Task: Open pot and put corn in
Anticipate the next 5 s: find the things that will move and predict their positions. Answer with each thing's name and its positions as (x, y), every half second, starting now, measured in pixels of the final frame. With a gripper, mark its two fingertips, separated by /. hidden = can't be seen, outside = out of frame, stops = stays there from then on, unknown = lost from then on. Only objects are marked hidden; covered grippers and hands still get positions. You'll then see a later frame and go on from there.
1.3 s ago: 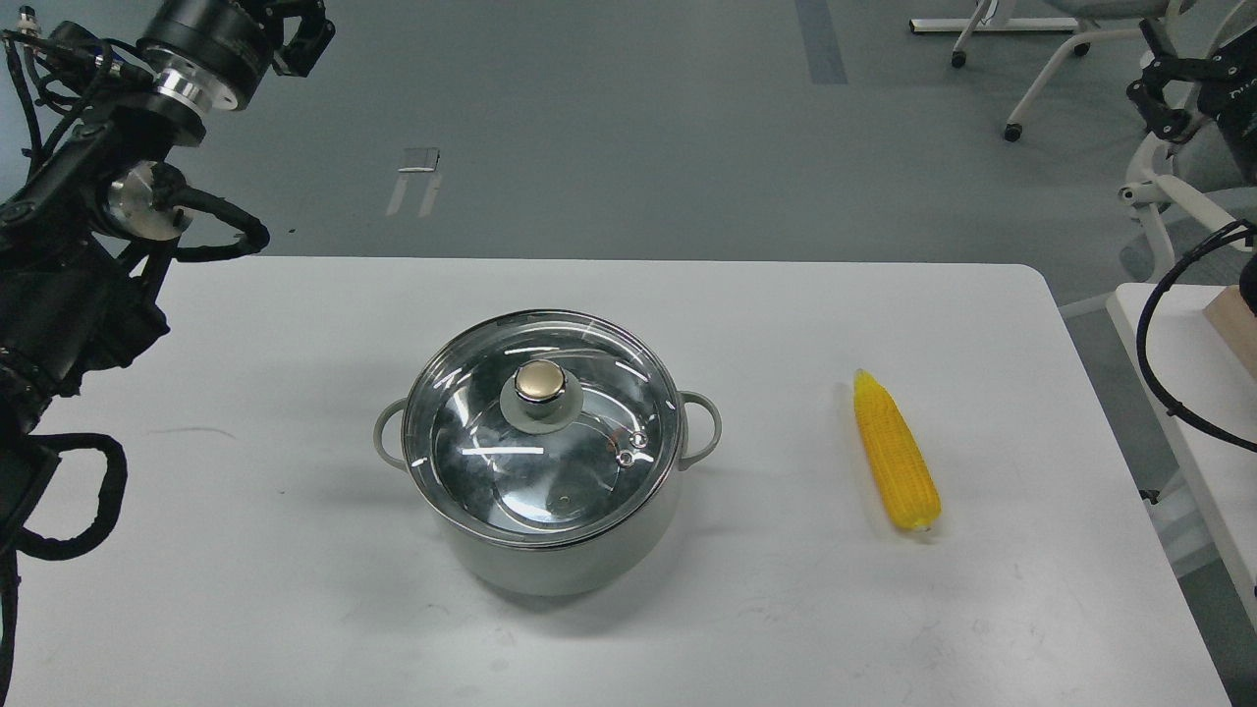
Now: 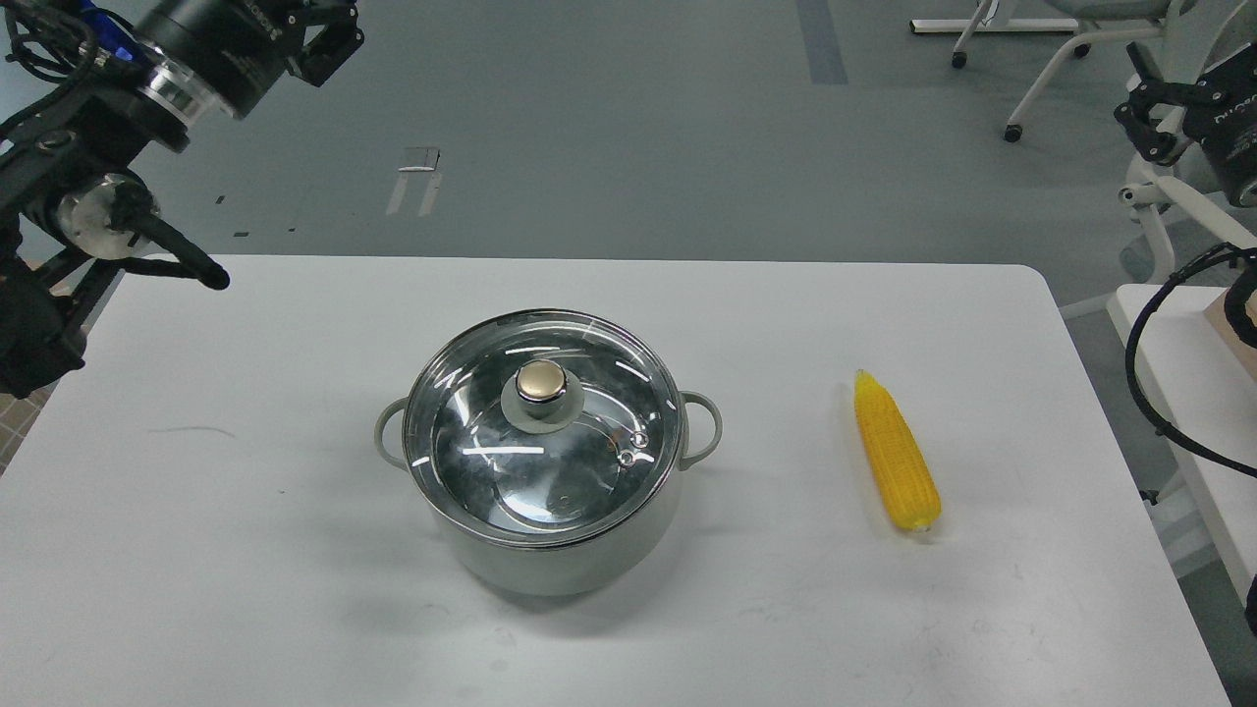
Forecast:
glass pot lid with metal knob: (544, 426) (544, 426) (544, 426) (544, 426) (544, 426) (545, 419) (506, 375) (311, 284) (184, 399) (205, 442) (204, 447)
robot's left gripper: outside (530, 81)/(492, 80) (601, 348)/(565, 281) (583, 393)/(554, 336) (581, 393)/(555, 341) (574, 391)/(554, 355) (569, 361)/(554, 332) (299, 207)/(275, 192) (203, 349)/(175, 341) (221, 398)/(173, 387) (187, 275)/(125, 276)
robot's right gripper: outside/(1145, 35) outside/(1142, 32) outside/(1176, 25) outside/(1183, 16) outside/(1182, 19) outside/(1183, 17) outside/(1185, 17) outside/(1192, 21) outside/(1189, 27) outside/(1185, 27) outside/(1174, 33)

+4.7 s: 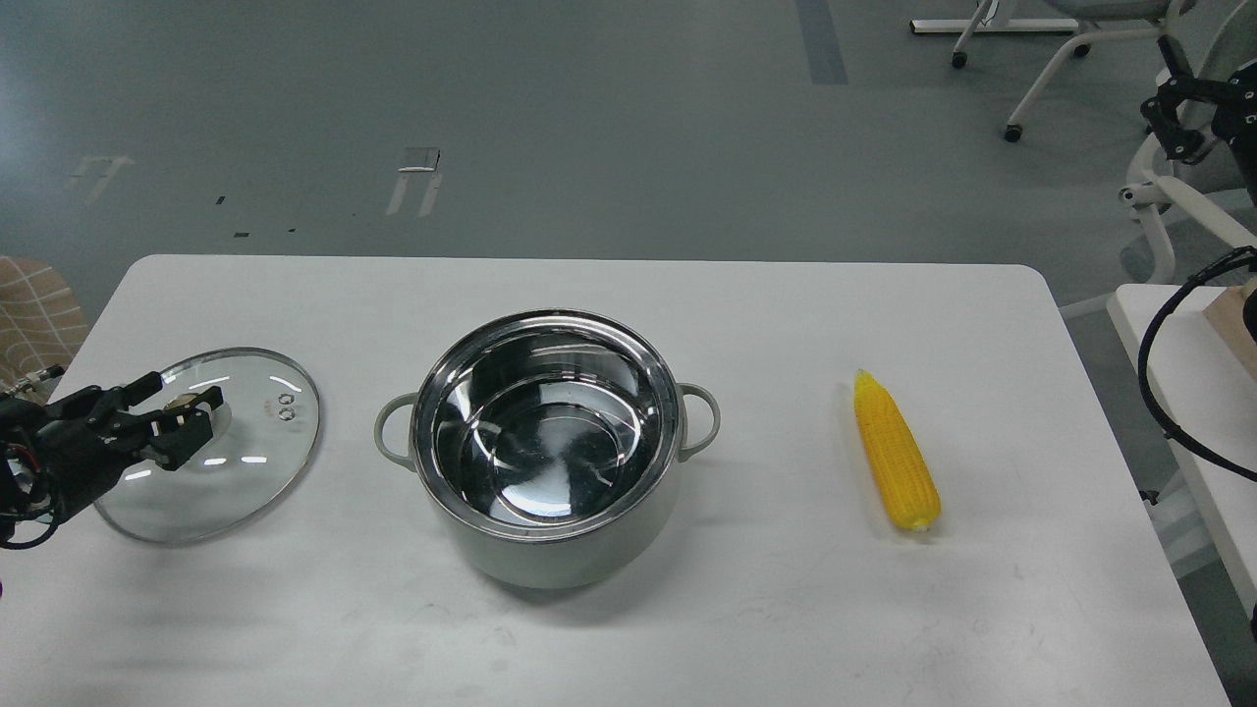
yellow corn cob: (896, 452) (896, 452) (896, 452) (896, 452) (900, 452) (891, 381) (820, 266) (586, 351) (579, 414) (575, 442) (575, 442)
robot's left gripper: (221, 393)/(161, 381) (191, 109)/(146, 139) outside outside outside outside outside outside outside outside outside
robot's right gripper: outside/(1179, 29) outside/(1181, 37) (1047, 125)/(1102, 164) (897, 380)/(966, 373) (879, 439)/(908, 437) (898, 427)/(898, 427) (842, 225)/(842, 225) (575, 342)/(581, 339) (547, 392)/(616, 351) (512, 250)/(589, 237) outside

